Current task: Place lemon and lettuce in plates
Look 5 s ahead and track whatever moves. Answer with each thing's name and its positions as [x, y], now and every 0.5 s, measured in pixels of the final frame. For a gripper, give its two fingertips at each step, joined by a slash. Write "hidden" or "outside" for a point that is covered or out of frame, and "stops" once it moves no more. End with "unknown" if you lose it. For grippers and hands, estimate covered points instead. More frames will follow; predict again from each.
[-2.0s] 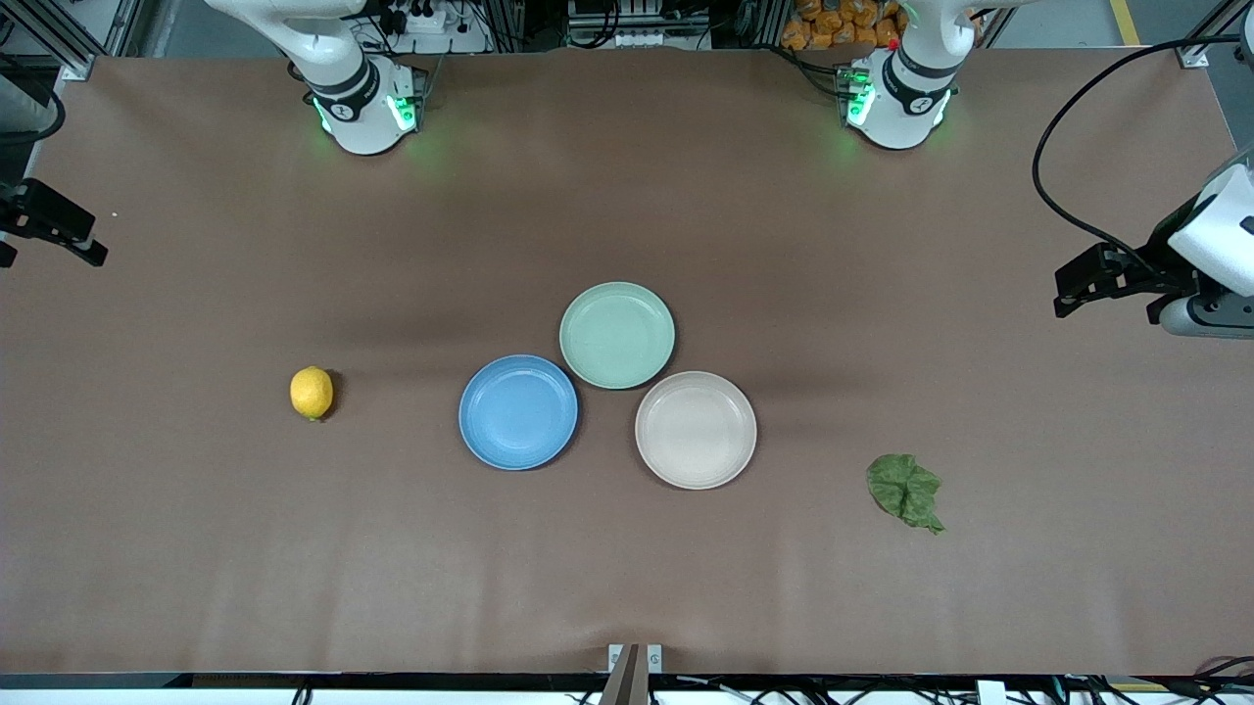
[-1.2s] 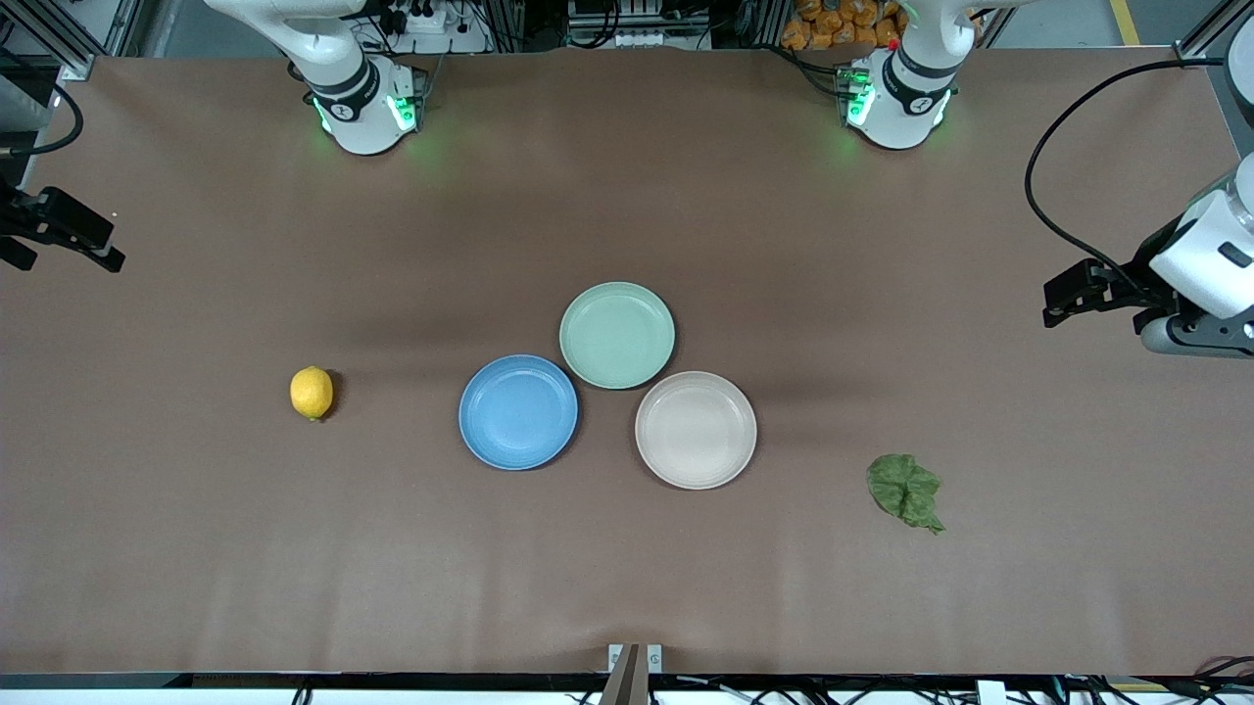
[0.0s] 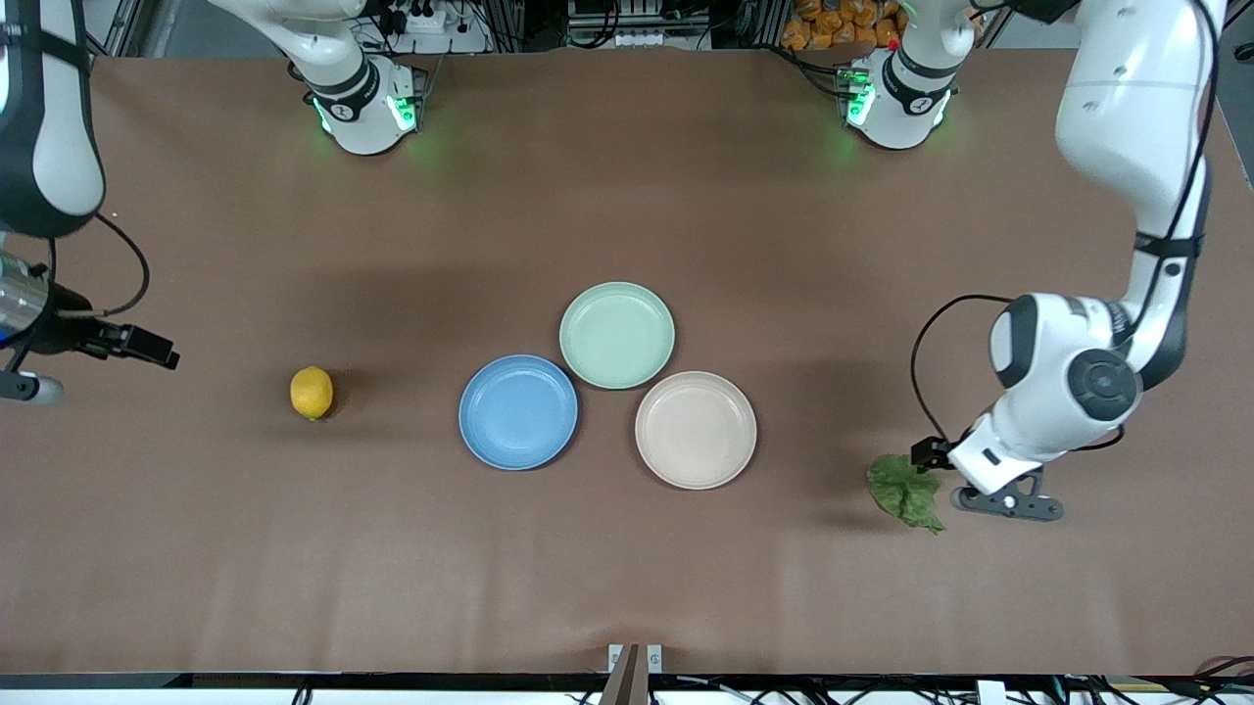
yellow lemon: [311, 394] [311, 394] [311, 394] [311, 394] [311, 394] [311, 394] [311, 394] [312, 394] [321, 394] [350, 398] [414, 397]
green lettuce leaf: [905, 490] [905, 490] [906, 491] [906, 498] [892, 499] [821, 474] [726, 436] [708, 426] [701, 417] stops
robot's left gripper: [921, 470]/[980, 478] [901, 475]/[956, 483] [892, 480]/[940, 486] [909, 487]/[918, 488] [897, 485]/[899, 485] [819, 456]/[820, 456] [720, 413]/[721, 413] [701, 412]/[704, 411] [678, 426]/[718, 418] [768, 441]/[830, 424] [924, 378]/[998, 360]
robot's right gripper: [110, 353]/[173, 362] [103, 356]/[164, 367] [171, 364]/[229, 372] [224, 382]/[277, 388] [260, 381]/[308, 388] [278, 380]/[324, 387] [284, 381]/[325, 387] [292, 382]/[321, 386] [293, 382]/[323, 386] [314, 385]/[345, 391] [396, 383]/[427, 395]

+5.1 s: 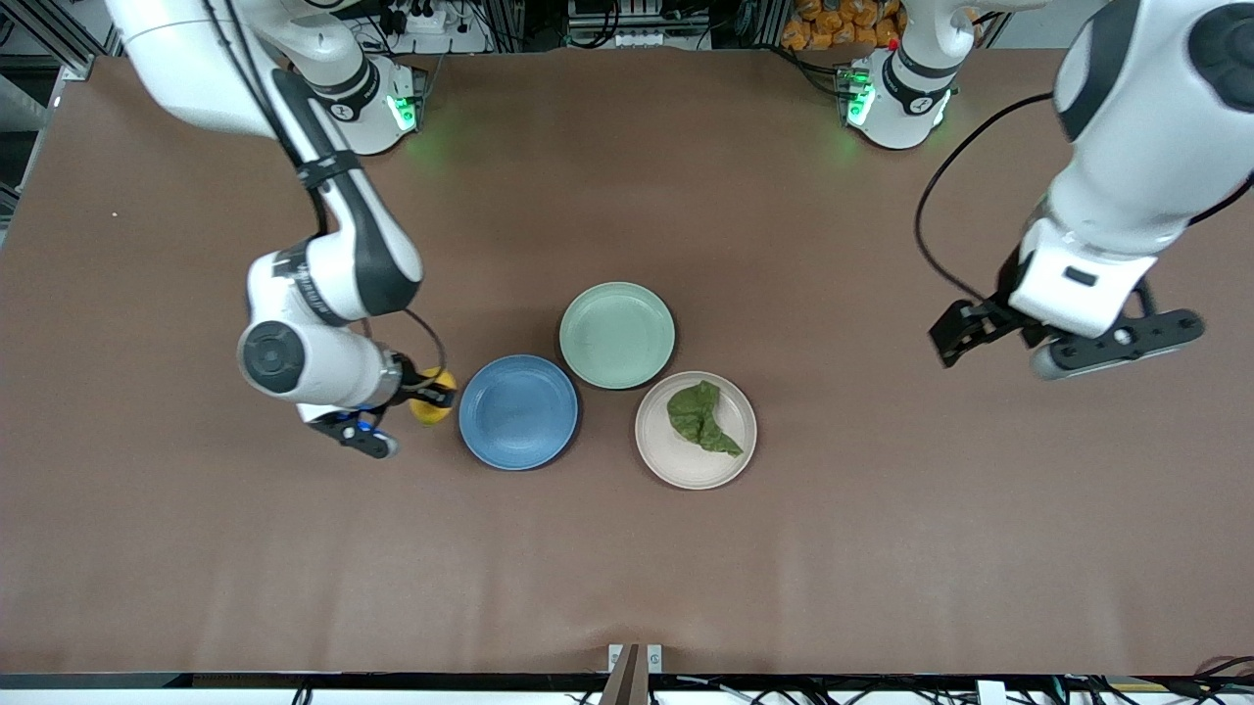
yellow lemon: [433, 396] [487, 405] [520, 407] stops
robot's left gripper: [945, 362]/[1020, 344] [1021, 328]/[1100, 308] [1031, 303]/[1111, 286] [1028, 303]/[1107, 287] [1031, 307]/[1111, 291] [1020, 311]/[1098, 296] [1031, 313]/[1108, 298] [1033, 312]/[1111, 297] [1040, 314]/[1118, 298] [1052, 309]/[1130, 293] [1039, 288]/[1120, 277]
robot's right gripper: [415, 379]/[446, 393] [500, 383]/[528, 400] [496, 388]/[530, 410] [465, 400]/[508, 428] [359, 429]/[406, 448] [271, 436]/[325, 448] [266, 409]/[318, 419] [270, 350]/[323, 359] [241, 330]/[299, 339] [177, 313]/[248, 317] [95, 269]/[180, 273]

